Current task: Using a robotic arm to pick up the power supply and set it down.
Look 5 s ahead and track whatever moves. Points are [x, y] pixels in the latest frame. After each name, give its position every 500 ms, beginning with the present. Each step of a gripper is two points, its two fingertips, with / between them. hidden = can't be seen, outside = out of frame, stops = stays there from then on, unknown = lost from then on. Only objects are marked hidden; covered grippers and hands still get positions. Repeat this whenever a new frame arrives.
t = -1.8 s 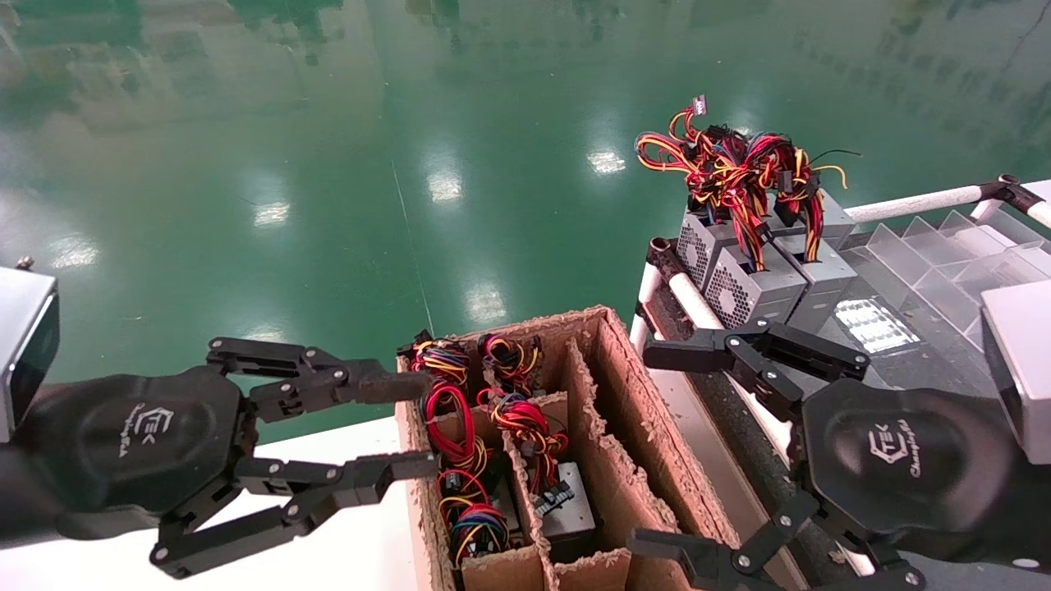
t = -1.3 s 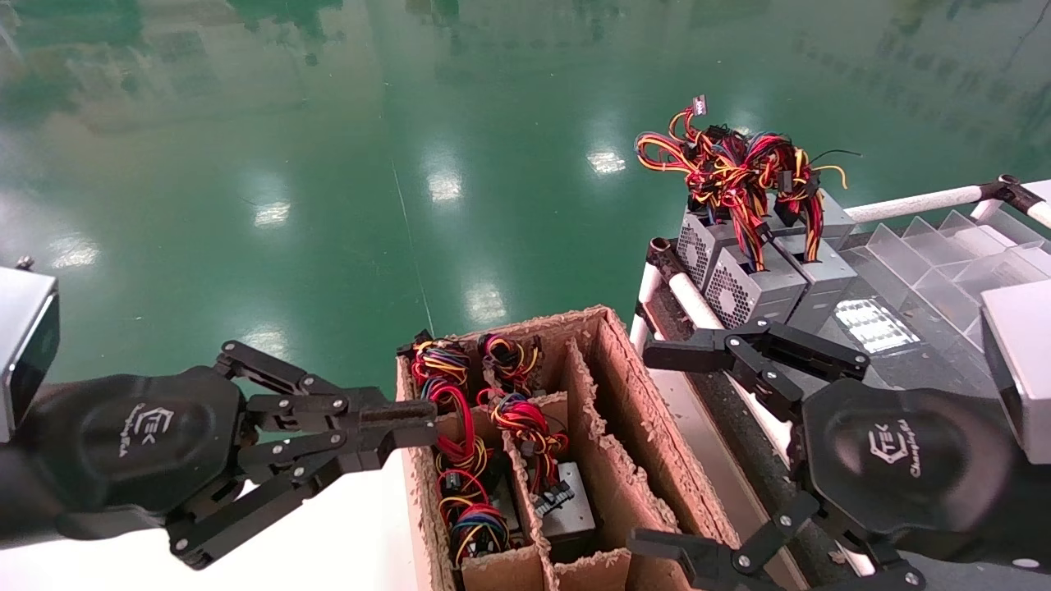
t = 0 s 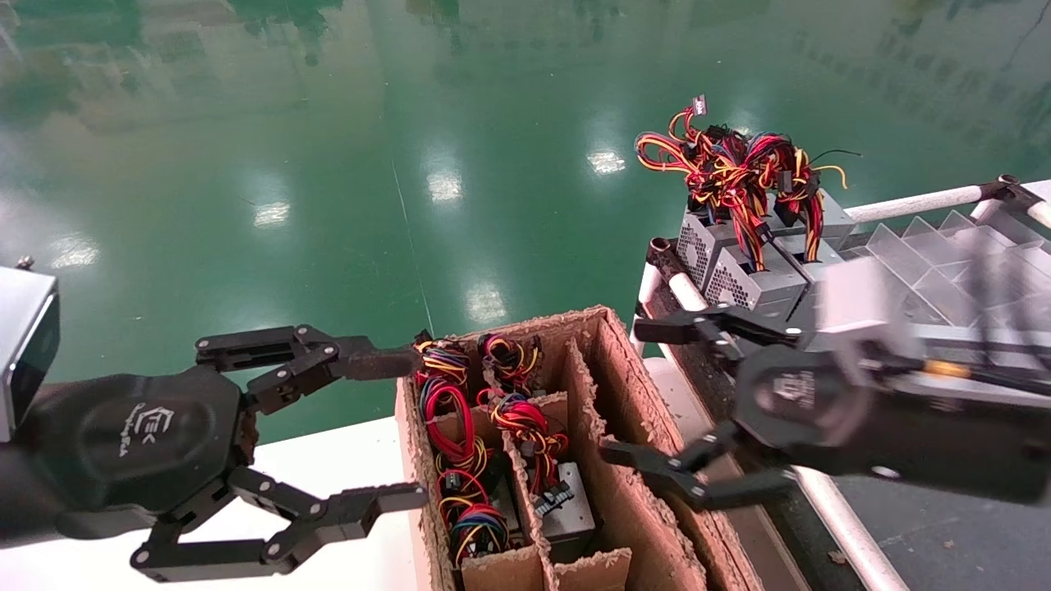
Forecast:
gray power supply with colored cables: [553, 491] [553, 491] [553, 491] [553, 491] [562, 450] [570, 409] [643, 341] [812, 235] [955, 181] [975, 304] [915, 299]
robot's left gripper: [428, 474]/[428, 382] [408, 514]/[411, 355] [399, 528]/[404, 346] stops
robot's right gripper: [604, 460]/[625, 361] [533, 447]/[557, 372] [502, 455]/[525, 389] [505, 454]/[521, 407] [509, 439]/[516, 419] [523, 379]/[526, 370] [623, 188]/[627, 178] outside outside outside [979, 167]/[987, 163]

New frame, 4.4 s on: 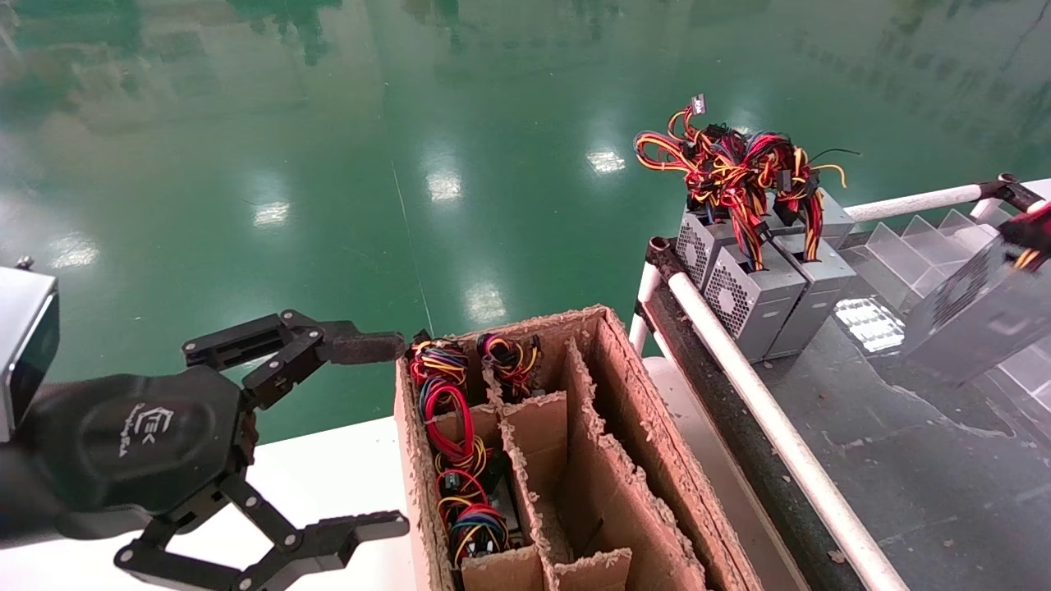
gray power supply with colored cables: [987, 305] [925, 300] [878, 294] [859, 285] [847, 276] stops
robot's right gripper: outside [997, 165]/[1005, 161] [914, 165]/[921, 161] [845, 155]/[852, 152] [815, 160]/[821, 156] [822, 168]/[834, 161] [838, 185]/[869, 170] [831, 185]/[881, 163] [838, 144]/[893, 124] [837, 123]/[888, 100] [797, 158]/[844, 118]

